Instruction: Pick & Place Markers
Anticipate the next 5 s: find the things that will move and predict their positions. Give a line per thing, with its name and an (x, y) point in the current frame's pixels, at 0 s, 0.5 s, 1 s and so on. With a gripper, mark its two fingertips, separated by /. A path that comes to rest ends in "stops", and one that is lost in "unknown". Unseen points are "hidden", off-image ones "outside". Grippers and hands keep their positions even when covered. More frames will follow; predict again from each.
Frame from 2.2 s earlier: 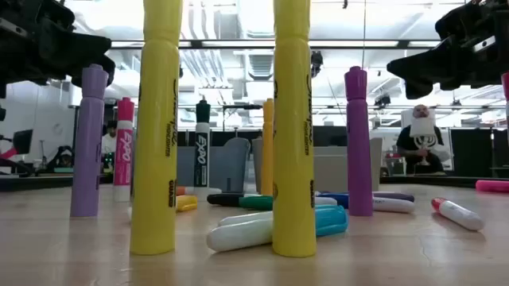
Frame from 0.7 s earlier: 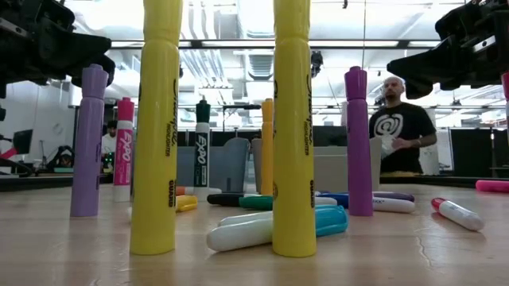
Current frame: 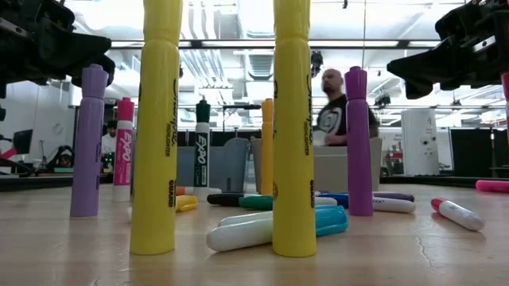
robot's left gripper: (104, 51)/(104, 51) (104, 51)/(104, 51) (104, 51)/(104, 51) (104, 49)/(104, 49) (104, 49)/(104, 49) (105, 50)/(105, 50) (106, 43)/(106, 43) stops
robot's right gripper: (388, 68)/(386, 69) (388, 68)/(386, 69) (388, 68)/(386, 69) (389, 47)/(387, 50) (389, 39)/(387, 42) (391, 39)/(389, 42) (391, 37)/(389, 40) (399, 33)/(392, 42) (408, 6)/(393, 27) (441, 1)/(423, 25) outside/(500, 18)

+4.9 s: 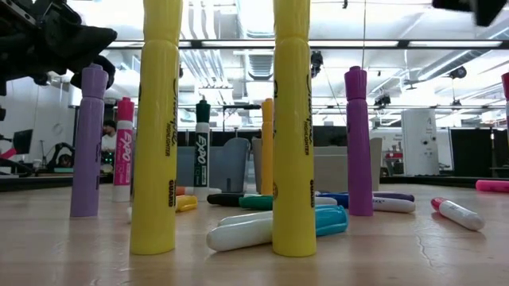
red Expo marker: (507, 140) (507, 140) (507, 140) (507, 140) (507, 140) (507, 140) (507, 140) (486, 129) (427, 108) (353, 83) (338, 103)
robot's right gripper: outside/(492, 23) outside outside/(505, 58) outside/(506, 73) outside/(506, 88) outside/(507, 91) outside (498, 83)/(485, 87) (412, 53)/(406, 56) (348, 50)/(347, 52) (337, 78)/(337, 80)

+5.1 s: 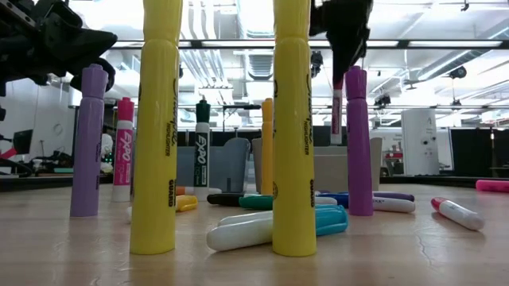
red Expo marker: (337, 108) (335, 125) (334, 139) (336, 144) (338, 147) (339, 150) (341, 154) stops
robot's right gripper: (336, 85)/(336, 86) (328, 104)/(328, 104) (333, 115)/(333, 116) (339, 114)/(339, 115) (336, 119)/(336, 121) (337, 125)/(338, 126) (339, 128)/(339, 130) (338, 128)/(338, 129) (342, 128)/(342, 130) (350, 127)/(351, 130) (358, 107)/(358, 111)

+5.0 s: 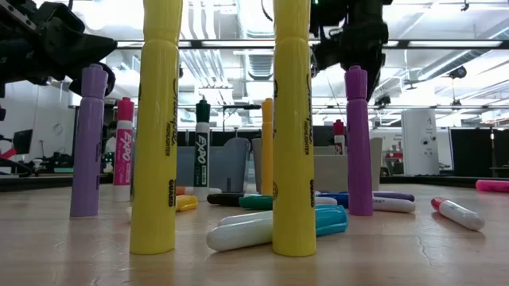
robot's left gripper: (110, 52)/(110, 52) (110, 52)/(110, 52) (110, 52)/(110, 52) (110, 52)/(110, 52) (120, 52)/(116, 45) (121, 54)/(113, 43) (121, 55)/(113, 44) (121, 57)/(114, 46) (126, 61)/(120, 50) (130, 63)/(124, 53) (126, 57)/(118, 47)
robot's right gripper: (358, 107)/(358, 111) (354, 75)/(351, 82) (369, 51)/(364, 62) (423, 20)/(410, 36) (423, 14)/(411, 26) (355, 13)/(347, 23) (314, 13)/(307, 25) (296, 15)/(290, 26) (316, 38)/(310, 47) (294, 24)/(288, 34) (277, 28)/(273, 37)

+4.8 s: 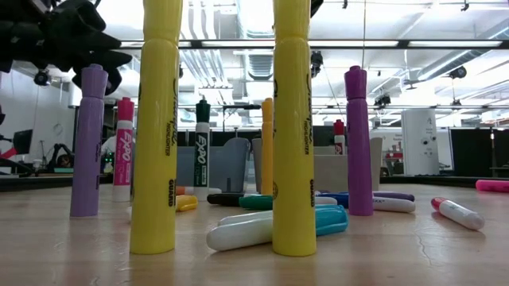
green Expo marker: (202, 150) (202, 150) (202, 150) (202, 150) (202, 150) (202, 150) (202, 150) (202, 150) (202, 150) (203, 144) (216, 106)
robot's left gripper: (125, 62)/(117, 51) (121, 53)/(111, 43) (116, 55)/(106, 44) (115, 55)/(105, 45) (115, 58)/(105, 47) stops
robot's right gripper: (280, 22)/(275, 31) (265, 19)/(261, 29) (228, 26)/(224, 34) (212, 52)/(208, 62) (209, 78)/(206, 85) (202, 93)/(199, 100) (203, 108)/(200, 113) (200, 109)/(198, 114) (200, 110)/(198, 113) (202, 110)/(201, 112) (215, 55)/(213, 59)

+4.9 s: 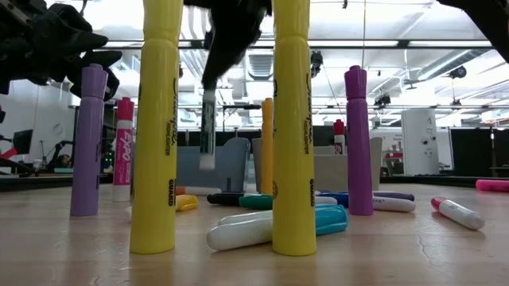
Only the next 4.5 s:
green Expo marker: (208, 119) (247, 54) hidden hidden hidden hidden hidden hidden hidden hidden
robot's right gripper: (208, 74)/(207, 77) (250, 13)/(249, 17) (282, 30)/(284, 33) (287, 65)/(288, 67) (279, 93)/(280, 94) (277, 108)/(278, 110) (276, 109)/(277, 111) (278, 115)/(279, 116) (277, 119)/(278, 120) (275, 129)/(276, 130)

